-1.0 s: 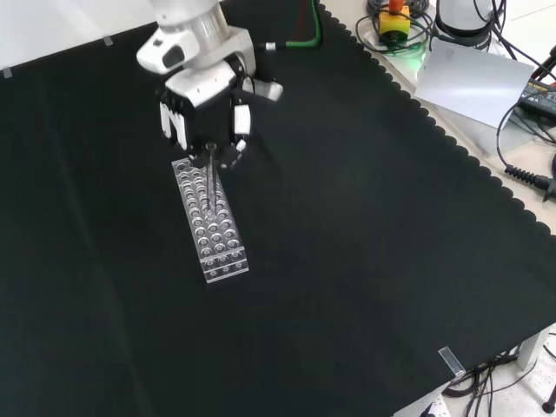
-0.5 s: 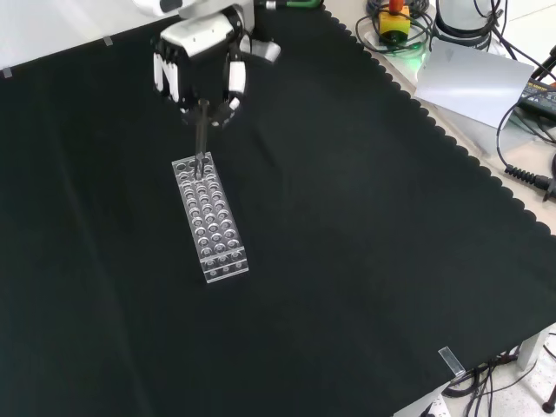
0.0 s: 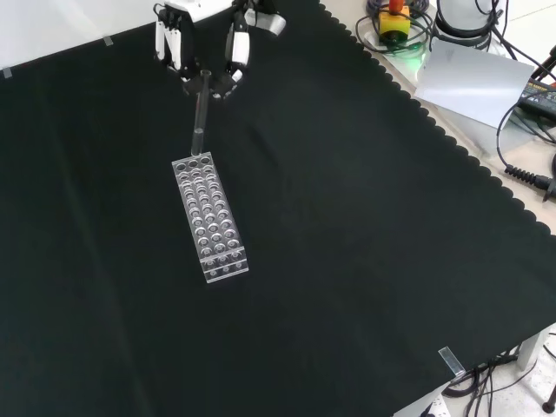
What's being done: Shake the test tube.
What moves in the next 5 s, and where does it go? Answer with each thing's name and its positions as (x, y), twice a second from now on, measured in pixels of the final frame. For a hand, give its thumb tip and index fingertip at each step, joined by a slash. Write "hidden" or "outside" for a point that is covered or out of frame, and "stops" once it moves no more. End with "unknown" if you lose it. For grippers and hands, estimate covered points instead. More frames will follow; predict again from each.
clear glass test tube: (201, 114) (181, 80) (165, 32) (161, 13) (179, 40) (206, 81) (234, 120) (206, 94) (182, 56) (184, 65) (215, 110)
white five-fingered robot hand: (214, 94)/(195, 89) (193, 63)/(175, 57) (178, 20)/(162, 16) (174, 3)/(158, 0) (194, 23)/(176, 18) (222, 60)/(203, 54) (247, 100)/(229, 96) (219, 79)/(200, 74) (192, 46)/(175, 41) (195, 54)/(177, 49) (228, 95)/(209, 91)

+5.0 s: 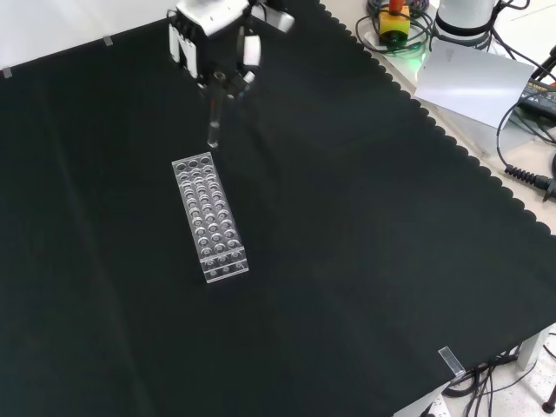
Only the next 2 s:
clear glass test tube: (215, 110) (233, 124) (216, 109) (186, 73) (180, 65)
white five-fingered robot hand: (228, 95)/(209, 91) (245, 106)/(227, 103) (228, 93)/(210, 89) (197, 62)/(179, 56) (190, 56)/(172, 49)

